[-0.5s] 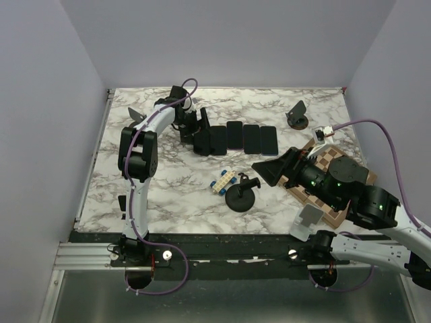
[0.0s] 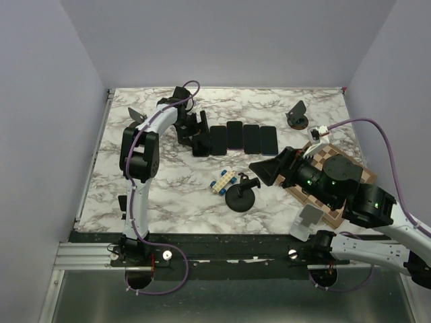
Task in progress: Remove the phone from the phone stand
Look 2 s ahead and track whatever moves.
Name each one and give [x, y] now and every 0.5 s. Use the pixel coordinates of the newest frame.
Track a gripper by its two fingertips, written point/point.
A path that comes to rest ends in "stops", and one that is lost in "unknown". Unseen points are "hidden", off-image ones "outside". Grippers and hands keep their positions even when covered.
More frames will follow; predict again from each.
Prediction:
robot's left gripper: [194, 145]/[211, 139] [188, 135]/[207, 131] [160, 111]/[184, 108] [124, 110]/[152, 114] [100, 117]/[130, 119]
robot's right gripper: [251, 163]/[268, 162] [249, 163]/[266, 162] [249, 155]/[270, 157] [275, 139]/[297, 144] [304, 135]/[323, 142]

